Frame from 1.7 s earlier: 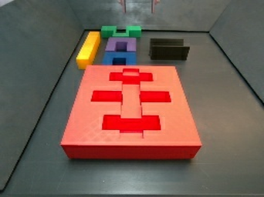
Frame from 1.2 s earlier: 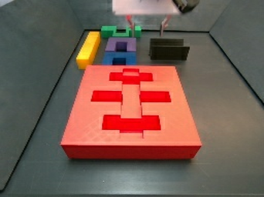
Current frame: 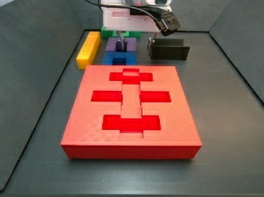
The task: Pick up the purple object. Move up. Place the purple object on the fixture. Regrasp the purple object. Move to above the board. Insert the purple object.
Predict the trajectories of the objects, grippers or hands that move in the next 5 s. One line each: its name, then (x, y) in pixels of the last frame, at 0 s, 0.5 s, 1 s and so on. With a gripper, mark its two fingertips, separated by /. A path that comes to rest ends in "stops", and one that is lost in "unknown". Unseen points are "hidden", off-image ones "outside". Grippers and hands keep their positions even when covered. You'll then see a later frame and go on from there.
purple U-shaped block: (121, 46) (122, 46) (124, 46) (123, 46) (122, 46) (122, 43) (124, 30) (135, 17) (147, 3) (158, 3) (166, 10)
gripper: (148, 49)/(125, 49) (146, 52)/(123, 51) (139, 53)/(129, 53) (140, 53)/(129, 53) (138, 53)/(127, 52) (138, 52)/(127, 52) (138, 38)/(127, 38) (151, 24)/(139, 24) (166, 8)/(153, 7) (177, 3)/(163, 3) (186, 8)/(172, 8)

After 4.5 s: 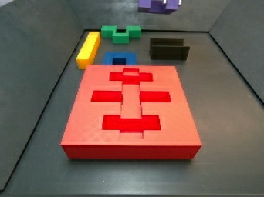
purple U-shaped block: (158, 3) (166, 10) (174, 21) (176, 29) (173, 34) (171, 40) stops
gripper: (177, 3)/(163, 3) (186, 8)/(172, 8) (196, 18)/(182, 19) (198, 30)/(185, 31) (190, 36)/(178, 37) (194, 38)/(171, 39) (201, 24)/(173, 26) outside outside outside outside

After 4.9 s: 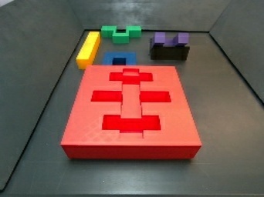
gripper: outside outside outside outside (223, 3)/(188, 6) (215, 23)/(184, 22) (209, 29)/(180, 29) (200, 38)/(173, 38) (196, 39)/(170, 39) (188, 39)/(176, 39) (191, 37)/(179, 37)

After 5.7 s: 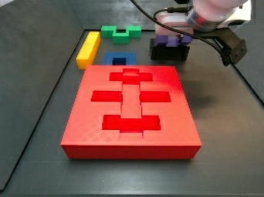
purple U-shaped block: (173, 39) (179, 19) hidden hidden hidden hidden hidden (109, 2) (118, 26) (130, 55) (137, 82)
gripper: (190, 39)/(179, 39) (197, 19)/(184, 19) outside outside outside outside outside outside outside (180, 42)/(155, 42) (174, 67)/(147, 69)

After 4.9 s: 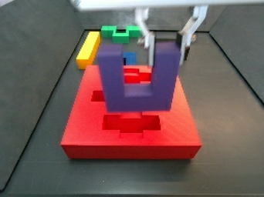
purple U-shaped block: (139, 79) (133, 93) (135, 99) (138, 101) (135, 100) (131, 101) (129, 101) (127, 102) (131, 102) (135, 103) (133, 102)
gripper: (177, 62)/(150, 63) (169, 77)/(142, 80) (170, 88)/(145, 90) (171, 86)/(148, 87) (169, 86)/(145, 87) (166, 83)/(141, 84) (163, 87)/(138, 88) (161, 89)/(137, 89) (167, 89)/(142, 90) (170, 91)/(145, 92) (169, 87)/(145, 87)

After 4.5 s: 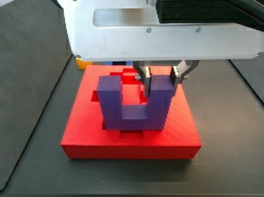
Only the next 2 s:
purple U-shaped block: (135, 103) (133, 102) (131, 101) (130, 104) (130, 108)
gripper: (170, 91)/(145, 92) (169, 87)/(145, 87) (165, 87)/(141, 87) (165, 88)/(141, 88) (163, 92)/(140, 92)

